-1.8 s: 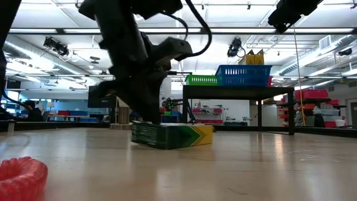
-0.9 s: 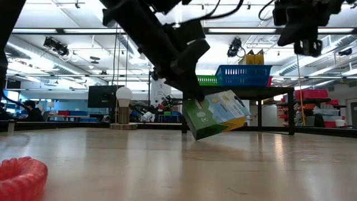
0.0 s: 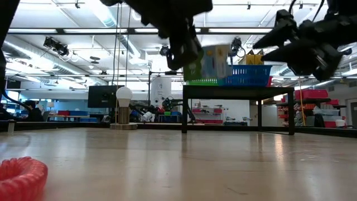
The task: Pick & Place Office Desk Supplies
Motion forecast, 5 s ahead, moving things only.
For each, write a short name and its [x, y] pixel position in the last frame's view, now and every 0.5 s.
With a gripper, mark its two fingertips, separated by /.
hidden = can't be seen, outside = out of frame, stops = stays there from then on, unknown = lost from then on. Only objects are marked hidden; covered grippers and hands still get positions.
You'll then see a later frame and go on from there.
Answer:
green and yellow crayon box: [206, 63] [219, 47] [216, 39] [202, 131] [202, 131] [202, 131] [196, 131] [190, 131] [204, 120] [218, 109] [221, 98]
robot's left gripper: [199, 49]/[199, 49] [211, 31]/[211, 31] [211, 20]/[211, 20] [210, 17]/[210, 17] [200, 70]/[200, 70] [203, 80]/[203, 80] [182, 82]/[182, 82] [179, 96]/[181, 93] [178, 99]/[184, 86] [183, 94]/[190, 69] [192, 89]/[199, 72]
robot's right gripper: [253, 49]/[262, 60] [241, 27]/[243, 35] [231, 23]/[230, 30] [230, 20]/[231, 30] [249, 91]/[255, 101] [232, 110]/[243, 125] [219, 123]/[230, 135] [211, 125]/[215, 129] [208, 107]/[208, 108] [226, 83]/[226, 83] [230, 75]/[230, 75]

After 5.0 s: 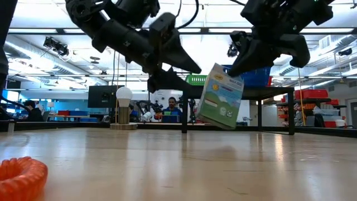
green and yellow crayon box: [221, 98] [217, 94] [214, 91] [211, 85] [210, 74] [208, 63] [207, 55] [208, 50] [225, 34] [242, 22] [237, 54]
robot's left gripper: [192, 89]/[199, 72] [202, 98]/[213, 83] [209, 90]/[214, 84] [196, 84]/[200, 83] [195, 63]/[199, 67] [205, 52]/[208, 57] [206, 49]/[209, 55] [210, 38]/[217, 42] [185, 39]/[190, 34] [188, 31]/[188, 31] [183, 36]/[183, 35]
robot's right gripper: [230, 75]/[230, 75] [228, 72]/[228, 72] [225, 68]/[225, 68] [232, 45]/[232, 51] [225, 32]/[237, 52] [212, 36]/[220, 54] [211, 44]/[215, 53] [212, 42]/[216, 51] [228, 24]/[231, 33] [241, 11]/[247, 17] [234, 41]/[240, 43]

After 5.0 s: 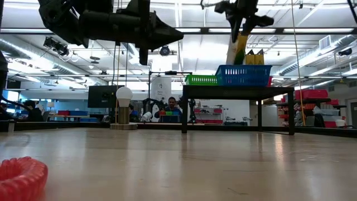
green and yellow crayon box: [237, 54] [238, 60] [237, 68] stops
robot's left gripper: [183, 36]/[183, 35] [184, 37]/[184, 36] [184, 37]/[184, 37] [184, 38]/[184, 38] [184, 39]/[184, 38] [184, 38]/[184, 37] [184, 40]/[184, 40] [184, 40]/[184, 40] [182, 51]/[182, 50] [181, 55]/[181, 55] [180, 58]/[180, 58]
robot's right gripper: [234, 41]/[240, 43] [236, 48]/[242, 50] [234, 56]/[241, 58] [233, 56]/[241, 58] [237, 57]/[238, 57] [241, 53]/[241, 53] [240, 54]/[240, 54] [238, 54]/[243, 55] [240, 27]/[242, 27] [267, 25]/[267, 25] outside

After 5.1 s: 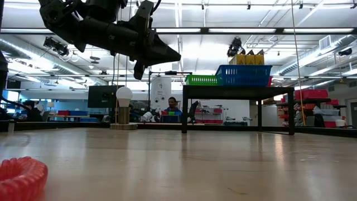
thin black twist tie: hidden hidden hidden hidden hidden hidden hidden [202, 21] [206, 63] [205, 71] hidden
robot's left gripper: [180, 58]/[180, 58] [180, 59]/[180, 59] [179, 64]/[179, 63] [179, 64]/[179, 63] [178, 65]/[178, 65] [175, 72]/[175, 72] [174, 76]/[174, 76] stops
robot's right gripper: outside outside outside outside outside outside [225, 1]/[225, 1] [203, 14]/[203, 14] [207, 60]/[207, 60] [207, 69]/[210, 69] [208, 68]/[217, 72]

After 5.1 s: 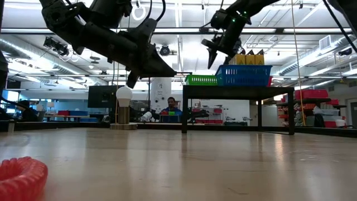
red coil keychain: [20, 179] [20, 179] [20, 179] [20, 179] [20, 179] [26, 178] [52, 168] [106, 144] [155, 119] [194, 93] [210, 84]
robot's left gripper: [174, 75]/[175, 74] [174, 77]/[174, 77] [153, 90]/[153, 90] [93, 65]/[92, 56] [70, 111]/[70, 93] [63, 142]/[59, 136] [49, 161]/[41, 158] [51, 162]/[51, 162] [159, 122]/[160, 122] [194, 99]/[194, 99] [199, 89]/[199, 88]
robot's right gripper: [209, 68]/[219, 73] [214, 44]/[221, 48] [221, 21]/[221, 21] [249, 13]/[249, 14] [256, 13]/[256, 14] [259, 10]/[258, 11] [260, 12]/[259, 13] [260, 12]/[259, 13] [257, 17]/[257, 17] [246, 52]/[246, 53] [223, 63]/[228, 74]

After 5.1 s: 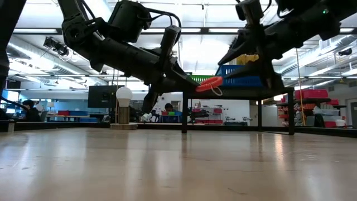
red coil keychain: [210, 85] [211, 79] [211, 77] [212, 75] [214, 77] [221, 57] [243, 15] hidden hidden hidden hidden
robot's left gripper: [199, 89]/[199, 88] [200, 83]/[201, 82] [204, 74]/[206, 69] [205, 72]/[205, 71] [205, 70]/[205, 70] [202, 62]/[205, 54] [184, 52]/[184, 51] [181, 63]/[181, 62] [181, 62]/[182, 61] [181, 64]/[181, 63] [181, 60]/[181, 60]
robot's right gripper: [220, 65]/[225, 78] [214, 69]/[217, 76] [216, 61]/[216, 62] [214, 61]/[219, 73] [212, 76]/[217, 87] [218, 61]/[219, 63] [239, 19]/[239, 21] [241, 52]/[242, 53] [242, 80]/[246, 82] [243, 57]/[250, 60] [264, 16]/[264, 17]

